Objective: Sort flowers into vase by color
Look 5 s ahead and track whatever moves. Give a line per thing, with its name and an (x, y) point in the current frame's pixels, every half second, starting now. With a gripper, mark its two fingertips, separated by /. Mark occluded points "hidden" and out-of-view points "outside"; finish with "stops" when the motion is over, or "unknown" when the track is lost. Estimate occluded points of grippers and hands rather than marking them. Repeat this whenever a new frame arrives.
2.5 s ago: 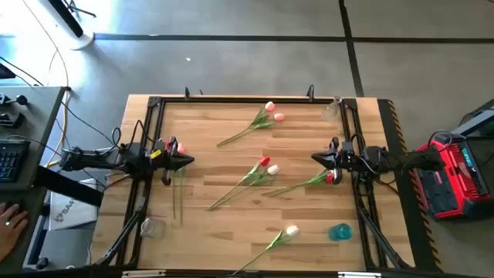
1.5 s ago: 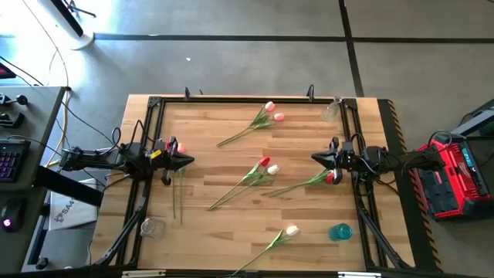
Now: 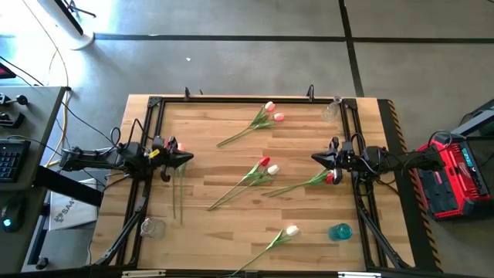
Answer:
robot's left gripper: (194, 156)/(194, 156) (195, 151)/(195, 151) (201, 151)/(201, 151) (212, 148)/(212, 148) (219, 153)/(221, 156) (220, 160)/(221, 164) (220, 163)/(221, 167) (220, 161)/(221, 165) (221, 157)/(223, 161) stops
robot's right gripper: (312, 156)/(312, 156) (312, 156)/(312, 156) (316, 141)/(316, 141) (306, 145)/(306, 145) (291, 171)/(291, 171) (318, 180)/(325, 184) (296, 183)/(302, 187) (302, 183)/(303, 183) (306, 180)/(306, 180) (305, 178)/(310, 182) (306, 179)/(307, 180)

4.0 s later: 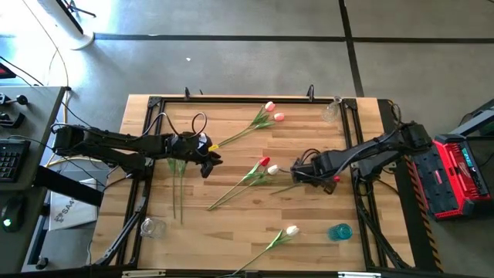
white tulip: (310, 181) (310, 180) (310, 178) (310, 178) (312, 177) (313, 177) (317, 169) (321, 161) (328, 163) (339, 182) (350, 200)
robot's left gripper: (221, 157)/(223, 161) (222, 156)/(224, 159) (222, 156)/(224, 159) (222, 155)/(224, 159) (222, 155)/(224, 159) (222, 155)/(224, 159) (222, 155)/(224, 159) (231, 146)/(233, 149) (232, 140)/(234, 143) (240, 139)/(242, 141) (255, 135)/(256, 138)
robot's right gripper: (306, 180)/(306, 180) (305, 178)/(310, 182) (306, 179)/(307, 180) (307, 181)/(307, 181) (313, 178)/(321, 179) (313, 179)/(319, 180) (316, 177)/(317, 177) (318, 153)/(318, 153) (328, 173)/(328, 173) (350, 198)/(350, 198) (355, 213)/(355, 213)

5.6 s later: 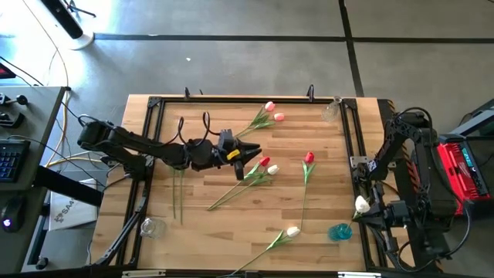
white tulip: (359, 212) (354, 216) (356, 221) (356, 222) (358, 216) stops
robot's left gripper: (261, 146)/(262, 149) (260, 152)/(262, 156) (260, 154)/(261, 157) (258, 157)/(259, 160) (257, 159)/(259, 162) (256, 162)/(257, 165) (255, 173)/(256, 176) (250, 173)/(251, 176) (250, 180)/(251, 183) (246, 183)/(247, 188) (247, 186)/(248, 191)
robot's right gripper: (353, 218)/(353, 218) (351, 223)/(351, 222) (353, 228)/(352, 226) (362, 233)/(362, 231) (375, 233)/(375, 231) (381, 208)/(382, 206) (355, 185)/(356, 184) (345, 146)/(345, 146) (336, 149)/(336, 148) (311, 162)/(314, 158) (308, 161)/(311, 157)

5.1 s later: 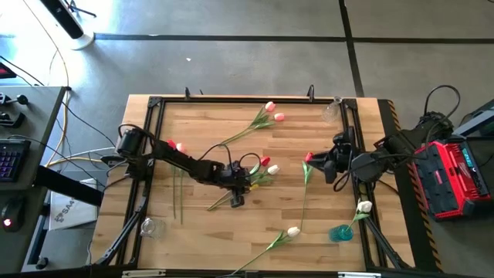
white tulip: (251, 185) (255, 182) (261, 160) (266, 138) (266, 140) (265, 141) (265, 142) (270, 140) (294, 139) (328, 159) (345, 181)
red tulip: (245, 178) (242, 169) stops
robot's left gripper: (247, 187)/(247, 191) (248, 187)/(248, 187) (258, 161)/(258, 161) (263, 145)/(263, 145) (262, 150)/(262, 150) (261, 151)/(261, 151) (261, 151)/(261, 151) (261, 151)/(261, 151) (262, 161)/(262, 166) (262, 171)/(262, 175) (272, 184)/(272, 188)
robot's right gripper: (308, 161)/(311, 157) (309, 152)/(311, 151) (303, 152)/(307, 147) (287, 146)/(292, 139) (281, 145)/(286, 136) (274, 145)/(278, 135) (260, 149)/(263, 139) (259, 142)/(260, 141) (289, 147)/(289, 147) (324, 168)/(324, 168) (347, 190)/(347, 190)

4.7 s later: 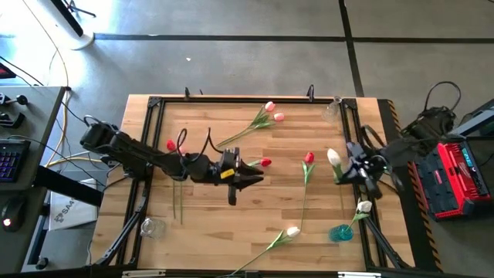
white tulip: (337, 172) (350, 188) (350, 198) (349, 207) (347, 218) (346, 225) stops
robot's left gripper: (264, 174)/(264, 179) (278, 185)/(279, 189) (282, 182)/(282, 186) (282, 181)/(282, 186) (282, 182)/(282, 186) (281, 189)/(281, 193) (272, 200)/(272, 204) (263, 234)/(262, 239) (264, 244)/(264, 248) (265, 249)/(265, 259) (270, 239)/(271, 249)
robot's right gripper: (336, 182)/(336, 182) (349, 196)/(349, 196) (348, 206)/(348, 206) (347, 214)/(347, 214) (351, 221)/(347, 214) (373, 210)/(366, 204) (344, 167)/(342, 162) (306, 174)/(308, 168) (287, 192)/(290, 187) (289, 206)/(293, 201) (289, 206)/(293, 201)

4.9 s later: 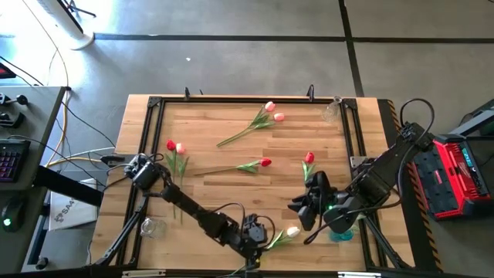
white tulip: (270, 247) (270, 247) (270, 238) (274, 211) (286, 159) (295, 120) (295, 108) (294, 109) (299, 115) (335, 135) (347, 163)
robot's left gripper: (268, 240)/(269, 249) (270, 241)/(271, 250) (267, 242)/(267, 242) (273, 213)/(273, 213) (280, 158)/(280, 158) (291, 120)/(291, 121) (290, 112)/(290, 112) (288, 117)/(288, 117) (289, 124)/(288, 128) (285, 142)/(285, 148) (287, 144)/(288, 150)
robot's right gripper: (289, 206)/(293, 201) (290, 207)/(293, 202) (291, 207)/(295, 203) (294, 180)/(297, 175) (316, 149)/(320, 145) (311, 131)/(315, 128) (298, 113)/(302, 109) (286, 107)/(290, 103) (291, 111)/(292, 110) (327, 137)/(327, 137) (339, 168)/(339, 168)

